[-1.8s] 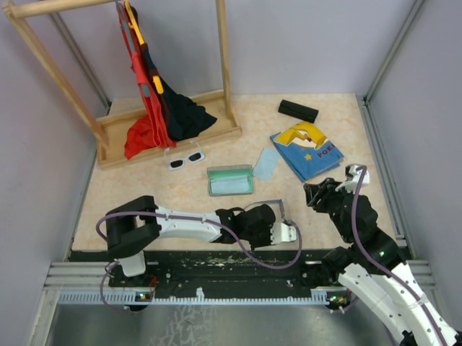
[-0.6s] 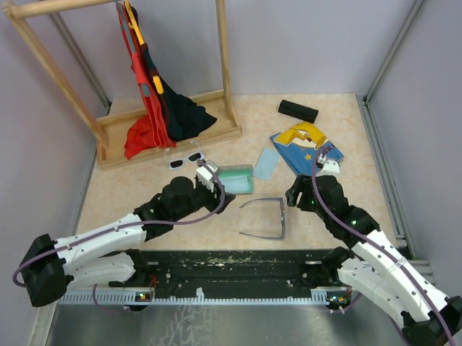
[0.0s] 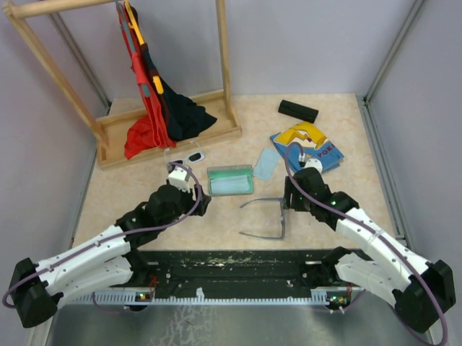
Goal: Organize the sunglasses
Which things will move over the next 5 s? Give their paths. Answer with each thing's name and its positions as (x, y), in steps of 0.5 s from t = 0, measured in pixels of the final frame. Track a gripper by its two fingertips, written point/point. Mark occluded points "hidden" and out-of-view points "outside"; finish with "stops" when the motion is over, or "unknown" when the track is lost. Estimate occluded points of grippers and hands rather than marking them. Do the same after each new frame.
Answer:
gray-framed sunglasses: (271, 218) (271, 218) (271, 218) (271, 218) (272, 218) (272, 219) (266, 206) (258, 201) (254, 196) (253, 194) (256, 191)
robot's left gripper: (194, 193)/(210, 197) (191, 195)/(208, 198) (191, 199)/(207, 202) (192, 200)/(208, 204) (193, 200)/(209, 203) (193, 200)/(209, 203) (191, 189)/(207, 192) (192, 182)/(209, 184) (208, 186)/(223, 189) (230, 190)/(245, 194) (235, 190)/(250, 194)
robot's right gripper: (284, 200)/(301, 200) (282, 204)/(291, 204) (281, 212)/(288, 212) (282, 215)/(287, 215) (283, 217)/(285, 216) (284, 218)/(284, 218) (276, 201)/(277, 201) (265, 195)/(265, 195) (264, 190)/(264, 190) (257, 188)/(257, 188) (258, 190)/(259, 190)

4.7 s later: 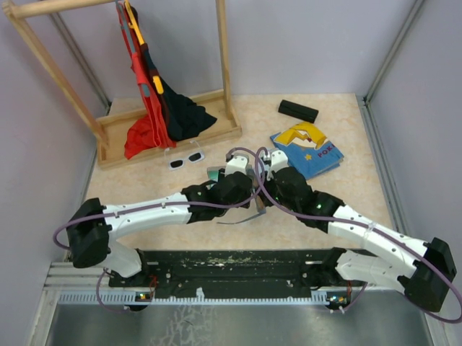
gray-framed sunglasses: (253, 193) (258, 189) (262, 185) (267, 180) (273, 184) (280, 187) (283, 195) (286, 198) stops
robot's left gripper: (235, 190)/(250, 193) (226, 183)/(242, 187) (228, 200)/(228, 200) (244, 189)/(244, 189) (254, 184)/(254, 184) (230, 160)/(245, 171) (232, 137)/(242, 153) (232, 156)/(237, 172) (233, 163)/(236, 171) (234, 168)/(235, 171) (227, 167)/(229, 169)
robot's right gripper: (256, 189)/(256, 189) (270, 185)/(270, 185) (281, 171)/(281, 171) (270, 178)/(271, 178) (261, 186)/(261, 186) (283, 182)/(283, 182) (286, 194)/(286, 194) (288, 197)/(289, 197) stops

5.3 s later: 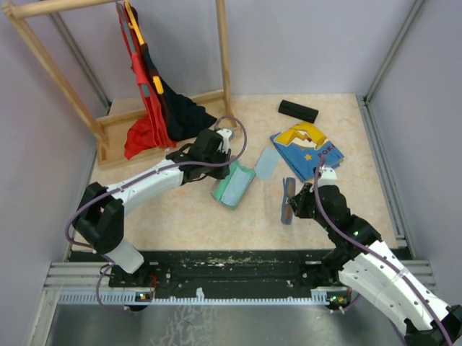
gray-framed sunglasses: (288, 201) (289, 201) (285, 202) (275, 200) (255, 199) (237, 196) (233, 197) (232, 199) stops
gray glasses case with green lining: (233, 185) (233, 197) (230, 199) stops
robot's left gripper: (225, 171)/(228, 172) (221, 186)/(225, 186) (216, 190)/(224, 189) (216, 191)/(229, 191) (211, 189)/(224, 189) (213, 192)/(224, 193) stops
robot's right gripper: (290, 199)/(290, 199) (291, 200)/(291, 200) (287, 200)/(287, 200) (278, 200)/(279, 200) (257, 196)/(257, 196) (237, 195)/(237, 195) (234, 196)/(234, 196) (234, 197)/(234, 197) (234, 200)/(234, 200) stops

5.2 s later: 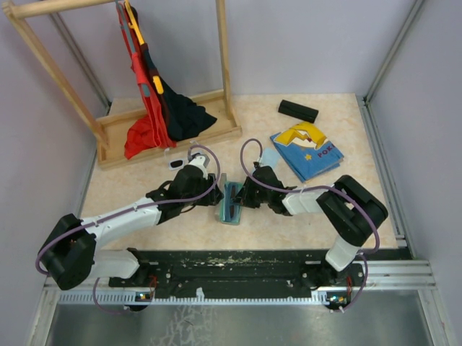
robot's left gripper: (213, 194)/(222, 195) (213, 194)/(223, 194) (213, 196)/(223, 196) (217, 204)/(226, 205) (219, 206)/(229, 207) (212, 192)/(221, 193) (216, 194)/(222, 195) (219, 196)/(222, 196) (224, 195)/(226, 195) (229, 197)/(232, 197) (224, 198)/(229, 199)
robot's right gripper: (232, 202)/(233, 202) (234, 201)/(238, 202) (243, 199)/(248, 200) (247, 197)/(251, 198) (247, 199)/(251, 199) (250, 202)/(252, 202) (246, 204)/(246, 204) (244, 204)/(244, 204) (242, 203)/(243, 203) (243, 203)/(243, 203) (252, 194)/(261, 196)

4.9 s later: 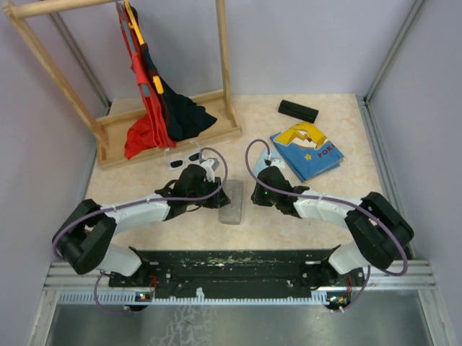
gray glasses case with green lining: (231, 202) (231, 202) (232, 202) (233, 201) (232, 194) (229, 174) (227, 167) stops
robot's left gripper: (226, 201)/(230, 201) (193, 177)/(209, 178) (171, 181)/(192, 181) (169, 181)/(189, 182) (167, 181)/(188, 181) (165, 181)/(185, 181) (164, 181)/(185, 180) (166, 182)/(187, 182) (173, 186)/(194, 186) (183, 179)/(203, 181) (184, 180)/(204, 183)
robot's right gripper: (252, 197)/(256, 197) (238, 196)/(260, 198) (220, 198)/(243, 199) (225, 202)/(242, 202) (227, 196)/(243, 194) (221, 175)/(237, 173) (218, 166)/(235, 164) (218, 160)/(239, 156) (261, 168)/(282, 167) (288, 131)/(310, 132) (284, 111)/(304, 102)

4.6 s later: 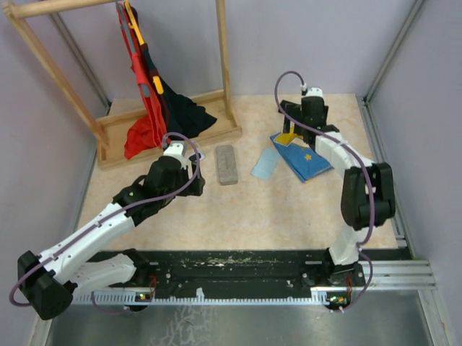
black glasses case: (298, 111) (298, 111) (298, 111) (298, 111) (298, 111) (301, 110) (307, 108) (304, 111) (288, 123) (269, 177) (262, 208)
robot's left gripper: (183, 179)/(204, 181) (183, 180)/(204, 184) (184, 180)/(205, 184) (185, 180)/(206, 185) (185, 180)/(206, 185) (185, 181)/(206, 186) (185, 181)/(205, 185) (183, 179)/(204, 183) (180, 176)/(201, 179) (183, 194)/(203, 194) (186, 198)/(205, 198)
robot's right gripper: (287, 126)/(311, 126) (284, 111)/(303, 102) (286, 116)/(303, 105) (290, 116)/(302, 107) (290, 117)/(303, 109) (295, 113)/(305, 108) (301, 111)/(312, 108) (311, 98)/(323, 96) (282, 124)/(295, 122) (256, 193)/(269, 190) (256, 211)/(269, 209)

